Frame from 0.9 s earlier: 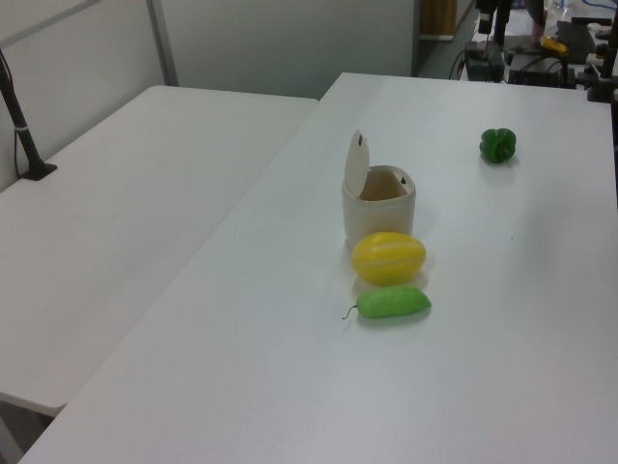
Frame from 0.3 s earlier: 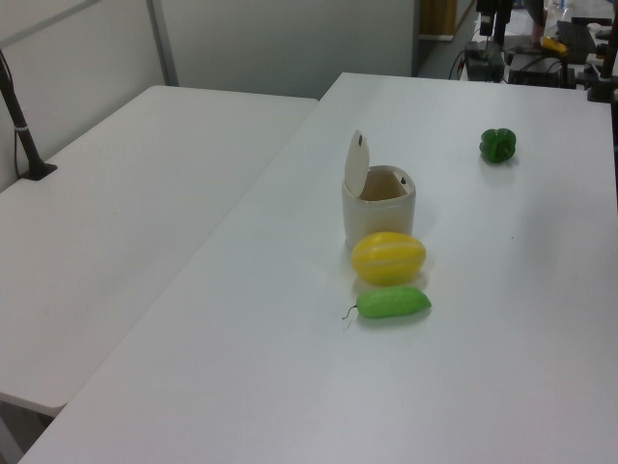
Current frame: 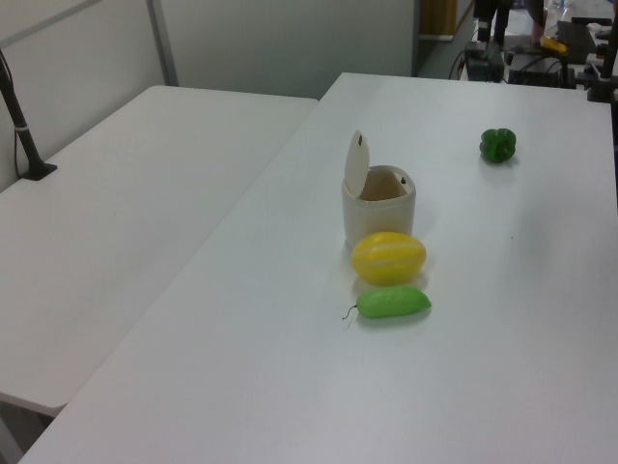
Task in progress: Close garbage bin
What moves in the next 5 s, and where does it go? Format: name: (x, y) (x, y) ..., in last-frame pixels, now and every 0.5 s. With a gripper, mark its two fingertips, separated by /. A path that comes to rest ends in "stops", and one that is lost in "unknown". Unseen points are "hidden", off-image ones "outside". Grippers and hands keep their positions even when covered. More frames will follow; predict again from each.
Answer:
gripper: (502, 28)/(485, 41) (496, 30)/(479, 41) (468, 46)/(465, 48) (429, 61)/(428, 61) (391, 80)/(391, 80) (377, 102)/(377, 102) (369, 131)/(369, 131) (365, 129)/(365, 129) (352, 133)/(352, 133) (354, 133)/(354, 133) (369, 143)/(369, 143)

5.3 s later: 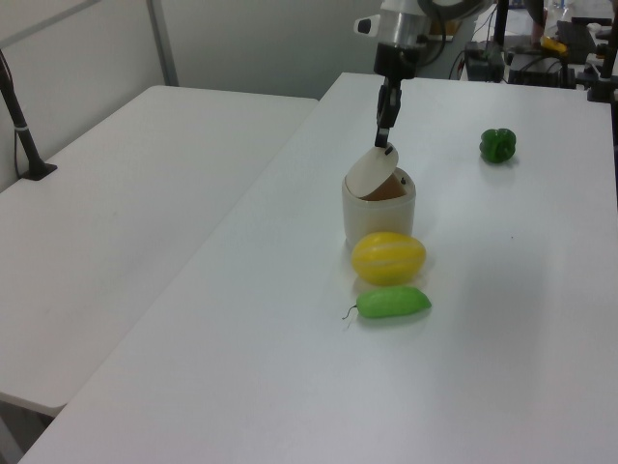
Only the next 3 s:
white garbage bin lid: (372, 171) (378, 179) stops
gripper: (379, 146)/(379, 147) (386, 164)/(386, 164) (390, 178)/(390, 178) (390, 180)/(390, 180) (399, 138)/(399, 139) (445, 93)/(443, 96) (477, 49)/(464, 60)

